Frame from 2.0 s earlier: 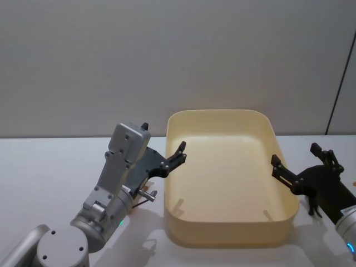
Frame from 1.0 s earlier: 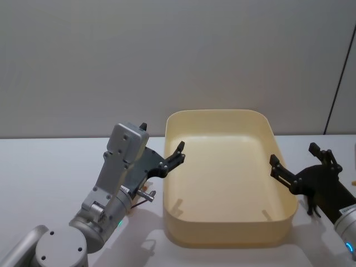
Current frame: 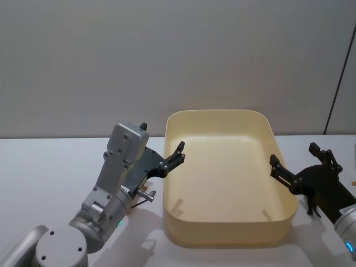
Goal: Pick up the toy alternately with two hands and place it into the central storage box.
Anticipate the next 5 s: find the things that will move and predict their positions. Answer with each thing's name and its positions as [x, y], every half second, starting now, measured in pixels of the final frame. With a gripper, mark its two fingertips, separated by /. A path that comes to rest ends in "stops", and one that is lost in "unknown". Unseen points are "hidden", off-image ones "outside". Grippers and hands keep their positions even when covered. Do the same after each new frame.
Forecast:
robot's right gripper: [273, 156]/[310, 144] [273, 156]/[310, 144] [273, 156]/[310, 144] [271, 156]/[308, 144] [271, 164]/[307, 150] [296, 165]/[334, 151] [341, 178]/outside outside outside [346, 211]/outside [348, 208]/outside

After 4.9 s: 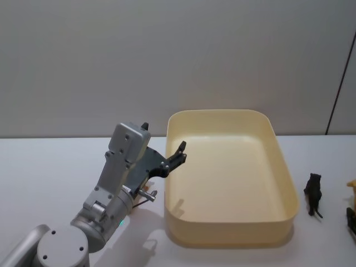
tan toy cow: [355, 195] [353, 190] [343, 170] [334, 150] [275, 158] [256, 184] [254, 190] stops
robot's right gripper: [347, 209]/outside [353, 205]/outside outside [323, 161]/[333, 156] [266, 156]/[276, 150] [238, 158]/[262, 143] [272, 158]/[303, 141] [312, 168]/[347, 154] [323, 192]/outside [306, 199]/[339, 186] [293, 197]/[324, 185]

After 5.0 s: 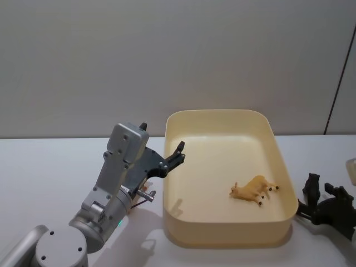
tan toy cow: [254, 190] [254, 190] [254, 190] [254, 190] [254, 190] [254, 190] [255, 191] [260, 195] stops
black toy panther: [313, 193] [311, 191] [309, 190] [330, 176] [327, 152] [277, 142] [230, 182] [218, 180] stops
robot's left gripper: [143, 126]/[179, 144] [143, 127]/[179, 144] [143, 126]/[179, 144] [143, 126]/[179, 144] [143, 126]/[179, 144] [143, 126]/[179, 144] [143, 126]/[179, 144] [138, 130]/[174, 146] [100, 157]/[139, 170] [92, 182]/[130, 194] [110, 188]/[143, 203]
robot's right gripper: [293, 197]/[324, 185] [292, 194]/[315, 185] [300, 191]/[309, 188] [321, 178]/[331, 175] [319, 157]/[329, 152] [272, 145]/[281, 140] [226, 142]/[243, 130] [208, 144]/[236, 125] [204, 144]/[232, 124] stops

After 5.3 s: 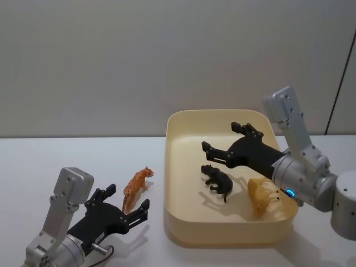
orange toy tiger: [137, 186] [137, 186] [137, 186] [137, 186] [137, 184] [138, 174] [143, 159] [158, 153] [170, 143] [182, 138] [193, 158]
robot's left gripper: [112, 188]/[144, 203] [107, 189]/[139, 202] [108, 186]/[139, 197] [117, 183]/[145, 193] [126, 184]/[141, 190] [129, 177]/[138, 180] [129, 160]/[139, 163] [146, 153]/[155, 158] [163, 143]/[172, 150] [171, 134]/[180, 141] [187, 140]/[195, 147]
robot's right gripper: [203, 143]/[231, 124] [203, 143]/[231, 124] [203, 143]/[231, 124] [203, 143]/[231, 124] [203, 143]/[231, 124] [203, 140]/[231, 121] [224, 123]/[254, 105] [256, 117]/[288, 101] [267, 118]/[301, 103] [271, 119]/[305, 104] [272, 119]/[306, 104]

